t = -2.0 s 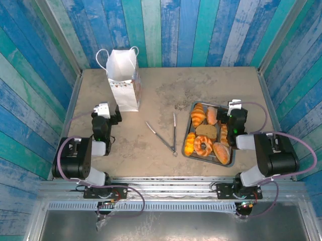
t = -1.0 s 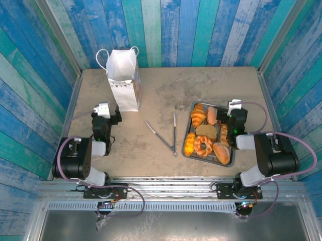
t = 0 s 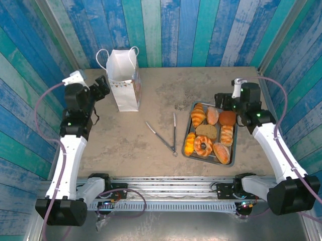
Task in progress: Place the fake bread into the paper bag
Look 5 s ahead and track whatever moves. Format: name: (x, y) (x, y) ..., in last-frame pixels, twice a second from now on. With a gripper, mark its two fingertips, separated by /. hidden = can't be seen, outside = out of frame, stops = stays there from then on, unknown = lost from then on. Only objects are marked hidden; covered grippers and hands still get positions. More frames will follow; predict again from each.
metal tongs: (167, 135) (167, 135) (167, 135) (167, 135) (167, 135) (168, 133) (170, 126) (180, 114) (199, 101) (209, 99) (212, 101)
robot's left gripper: (87, 85)/(104, 77) (97, 109)/(110, 100) (95, 111)/(108, 101) (94, 111)/(107, 101) (94, 111)/(106, 101) (93, 111)/(105, 101) (91, 111)/(104, 101) (87, 101)/(101, 91) (88, 71)/(105, 64) (100, 75)/(112, 69) (108, 70)/(108, 70)
robot's right gripper: (216, 96)/(235, 96) (178, 120)/(195, 113) (164, 144)/(179, 135) (163, 146)/(178, 138) (162, 143)/(177, 136) (164, 142)/(176, 137) (166, 134)/(176, 131) (174, 118)/(184, 116) (199, 102)/(209, 102) (206, 105)/(217, 105) (209, 107)/(220, 107)

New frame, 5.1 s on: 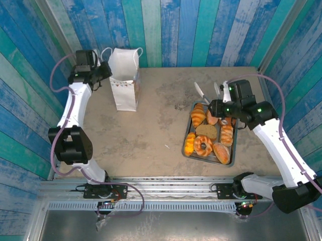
white paper bag: (125, 79) (138, 82) (150, 96) (152, 101) stops
metal tongs: (212, 101) (223, 103) (226, 111) (223, 115) (221, 117) (220, 116) (220, 116) (219, 116) (220, 112) (220, 97) (200, 82)
oval sugar-dusted bread roll: (212, 115) (212, 115) (212, 115) (212, 115) (212, 115) (212, 115) (212, 115) (212, 115) (212, 110) (209, 83) (182, 62)
robot's left gripper: (108, 69)/(108, 69) (122, 72)/(122, 72) (133, 87)/(133, 87) (131, 95)/(139, 91) (100, 88)/(116, 83) (98, 89)/(116, 84) (98, 89)/(115, 84) (97, 90)/(115, 85) (98, 90)/(116, 84) (117, 90)/(131, 83) (129, 93)/(138, 88)
robot's right gripper: (209, 107)/(220, 107) (217, 109)/(229, 109) (222, 117)/(234, 117) (220, 122)/(231, 122) (219, 125)/(229, 125) (218, 123)/(228, 123) (217, 122)/(226, 122) (218, 124)/(225, 124) (219, 120)/(225, 120) (219, 103)/(226, 102) (200, 86)/(206, 83)

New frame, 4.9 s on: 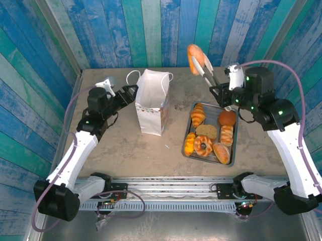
metal tongs: (213, 80) (169, 87) (169, 93) (170, 98) (171, 102) (166, 93) (196, 80) (217, 96) (217, 109) (212, 114) (208, 117)
oval sugar-dusted bread roll: (196, 59) (146, 69) (148, 81) (152, 93) (155, 105) hidden hidden hidden hidden hidden hidden
robot's left gripper: (127, 93)/(137, 87) (132, 94)/(137, 90) (133, 94)/(135, 92) (133, 94)/(135, 92) (133, 94)/(135, 92) (133, 94)/(135, 92) (126, 95)/(136, 89) (109, 91)/(124, 86) (100, 91)/(116, 86) (100, 92)/(117, 86) (102, 92)/(119, 86)
robot's right gripper: (211, 89)/(217, 87) (172, 97)/(177, 92) (171, 102)/(176, 98) (173, 109)/(178, 105) (172, 111)/(180, 105) (168, 104)/(175, 98) (183, 89)/(192, 84) (216, 99)/(226, 99) (214, 119)/(222, 120) (210, 123)/(219, 125) (207, 124)/(216, 126)

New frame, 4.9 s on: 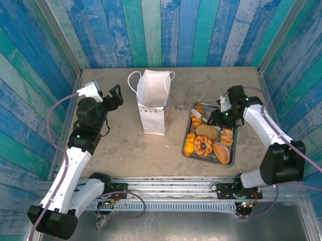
metal tongs: (208, 117) (207, 118) (209, 115) (215, 100) (207, 83) (190, 83) (172, 90) (170, 93) (170, 96) (169, 93) (169, 84)
striped croissant: (198, 115) (198, 115) (199, 108) (205, 84) (193, 59) (174, 62) (154, 73) (153, 80) (156, 88) (158, 98) (161, 104)
robot's left gripper: (102, 92)/(118, 86) (102, 92)/(119, 86) (104, 92)/(120, 86) (118, 91)/(131, 86) (131, 93)/(139, 89) (133, 92)/(138, 88) (134, 94)/(140, 90) stops
robot's right gripper: (208, 124)/(216, 126) (206, 125)/(214, 127) (209, 122)/(215, 123) (215, 108)/(221, 108) (209, 91)/(215, 90) (172, 92)/(178, 88) (169, 99)/(175, 95) (173, 103)/(179, 99) (174, 106)/(181, 100) (172, 104)/(181, 96) (169, 95)/(178, 88)

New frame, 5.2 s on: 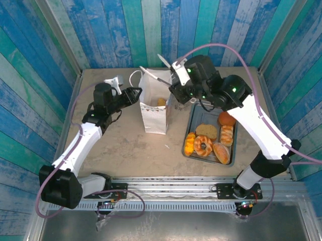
metal tongs: (169, 79) (211, 74) (221, 95) (232, 118) (231, 121) (231, 121) (226, 107) (220, 89) (196, 81) (176, 91) (173, 93)
round brown bun: (227, 118) (227, 118) (227, 118) (227, 118) (227, 118) (227, 117) (218, 96) (207, 69) (177, 59) (158, 74) (157, 79)
robot's left gripper: (135, 92)/(141, 90) (123, 89)/(134, 85) (116, 90)/(131, 87) (113, 90)/(129, 89) (113, 91)/(129, 89) (112, 91)/(129, 89) (113, 91)/(129, 88) (127, 94)/(139, 89) (134, 92)/(142, 88) (136, 89)/(142, 86) (138, 89)/(142, 87)
robot's right gripper: (170, 89)/(180, 82) (211, 83)/(222, 81) (234, 121)/(245, 122) (230, 127)/(241, 128) (228, 127)/(240, 128) (229, 128)/(238, 128) (229, 119)/(237, 120) (219, 96)/(226, 95) (197, 90)/(204, 86) (176, 101)/(182, 96) (175, 101)/(182, 96)

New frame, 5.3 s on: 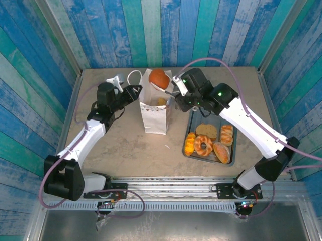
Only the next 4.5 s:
metal tongs: (173, 92) (172, 92) (172, 91) (191, 82) (213, 85) (234, 115) (234, 131) (230, 133) stops
round brown bun: (159, 80) (159, 80) (159, 97) stops
robot's left gripper: (138, 89)/(142, 87) (139, 89)/(142, 87) (139, 89)/(142, 87) (135, 88)/(143, 84) (110, 86)/(125, 82) (98, 99)/(115, 94) (103, 95)/(120, 94) (105, 94)/(122, 95) stops
robot's right gripper: (176, 100)/(183, 95) (175, 101)/(184, 94) (173, 98)/(183, 91) (176, 89)/(187, 83) (214, 89)/(228, 87) (230, 124)/(242, 126) (230, 137)/(242, 139) (229, 140)/(240, 142) (230, 141)/(239, 143) (231, 142)/(238, 143)

